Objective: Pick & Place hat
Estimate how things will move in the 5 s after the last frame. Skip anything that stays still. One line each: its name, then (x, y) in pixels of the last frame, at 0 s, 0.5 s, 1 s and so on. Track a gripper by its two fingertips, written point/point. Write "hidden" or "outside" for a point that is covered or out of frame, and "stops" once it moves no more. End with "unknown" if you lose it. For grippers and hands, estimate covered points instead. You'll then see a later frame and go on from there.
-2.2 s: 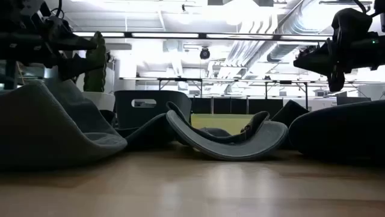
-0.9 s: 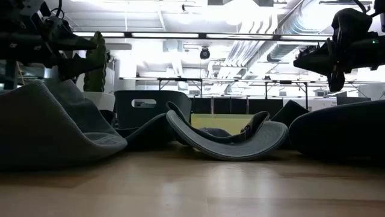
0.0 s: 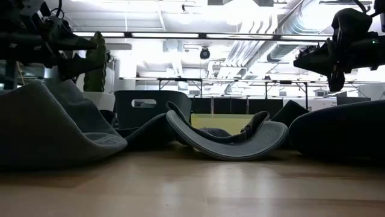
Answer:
robot's left gripper: (102, 63)/(96, 47) (102, 63)/(96, 47) (103, 63)/(99, 48) (104, 56)/(101, 38) (104, 43)/(99, 24) (94, 68)/(104, 52) (102, 99)/(119, 86) (82, 91)/(104, 83) (84, 91)/(112, 81) (77, 107)/(108, 101) (100, 117)/(130, 110)

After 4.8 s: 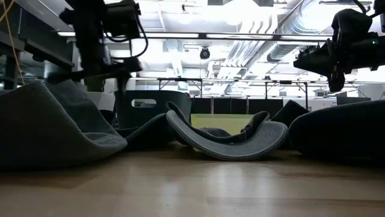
robot's left gripper: (93, 115)/(123, 109) (92, 127)/(125, 122) (88, 125)/(121, 119) (94, 112)/(123, 107) (88, 110)/(119, 107) (96, 106)/(110, 106) (83, 105)/(87, 110) (39, 117)/(48, 122) (29, 128)/(56, 109) (50, 136)/(84, 116) (84, 142)/(115, 123)

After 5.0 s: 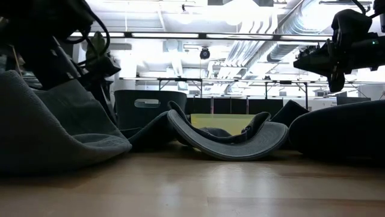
dark blue cap: (137, 130) (137, 130) (137, 131) (138, 133) (139, 127) (138, 106) (137, 84) (155, 52) (165, 28) (156, 44) (159, 66)
grey bucket hat: (54, 126) (54, 126) (54, 126) (54, 125) (54, 124) (56, 120) (57, 116) (54, 120) (52, 123) stops
grey denim cap: (226, 136) (226, 136) (226, 136) (229, 137) (237, 137) (239, 134) (241, 130) (235, 135) (230, 139) stops
black rounded hat: (340, 131) (340, 131) (340, 131) (342, 131) (348, 131) stops
robot's left gripper: (84, 142)/(115, 123) (94, 144)/(121, 126) (102, 145)/(119, 133) (110, 139)/(111, 139) (117, 125)/(117, 125) (118, 103)/(118, 103) (129, 72)/(129, 72) (136, 46)/(136, 46) (152, 17)/(152, 17) (146, 43)/(146, 43) (149, 62)/(149, 62)

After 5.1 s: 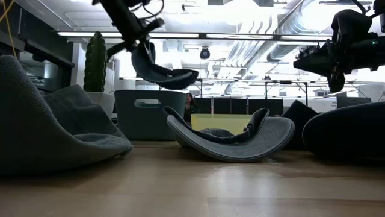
dark blue cap: (160, 70) (158, 93) (161, 101) (161, 113) stops
dark grey plastic basket: (150, 115) (155, 115) (160, 115) stops
robot's left gripper: (151, 66)/(151, 66) (150, 87)/(150, 87) (151, 93)/(155, 91) (142, 98)/(158, 90) (138, 88)/(156, 82) (155, 72)/(172, 61) (160, 62)/(180, 47) (159, 49)/(181, 30) (158, 44)/(178, 26) (149, 45)/(168, 29) (134, 57)/(151, 40)
robot's right gripper: (294, 64)/(294, 64) (294, 64)/(294, 64) (294, 64)/(294, 64) (294, 64)/(294, 64) (294, 64)/(294, 64) (294, 64)/(294, 64) (294, 64)/(294, 64) (294, 64)/(294, 64) (294, 60)/(294, 61) (302, 51)/(302, 56) (310, 36)/(310, 43)

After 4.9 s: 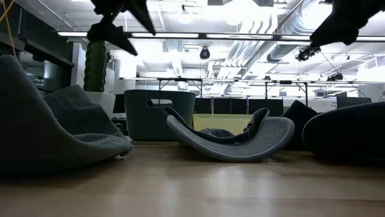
black cap: (310, 127) (310, 127) (310, 127) (310, 127) (310, 127) (310, 127) (310, 127) (311, 127) (318, 128) (328, 119) (319, 91)
robot's left gripper: (139, 54)/(156, 37) (129, 58)/(143, 37) (138, 48)/(149, 22) (137, 46)/(146, 19) (136, 45)/(144, 15) (135, 44)/(142, 13) (134, 43)/(141, 11) (134, 43)/(141, 11) (134, 43)/(142, 11) (135, 44)/(143, 13) (136, 44)/(146, 14)
robot's right gripper: (310, 39)/(310, 46) (322, 40)/(321, 47) (338, 78)/(338, 84) (314, 105)/(320, 111) (304, 109)/(312, 116) (297, 115)/(309, 124) (300, 130)/(313, 139) (310, 131)/(321, 138) (317, 135)/(319, 135) (322, 120)/(324, 121) (326, 93)/(327, 94)

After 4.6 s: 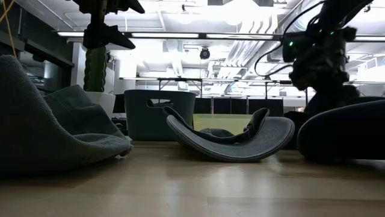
black cap: (330, 117) (317, 84) (303, 51) (262, 30) (228, 35) (212, 36) (200, 38) (192, 35) (185, 29) (183, 24) (185, 24)
robot's left gripper: (135, 44)/(144, 13) (136, 45)/(147, 15) (137, 47)/(150, 19) (154, 42)/(167, 15) (169, 37)/(182, 13) (177, 29)/(190, 8) (174, 28)/(189, 11) (170, 30)/(186, 14) (169, 31)/(185, 14) (170, 32)/(185, 14) (177, 29)/(189, 11)
robot's right gripper: (324, 115)/(325, 116) (328, 87)/(329, 88) (309, 49)/(310, 50) (267, 24)/(268, 25) (233, 27)/(234, 29) (224, 28)/(225, 30) (215, 30)/(216, 32) (206, 25)/(207, 27) (201, 8)/(202, 10) outside outside

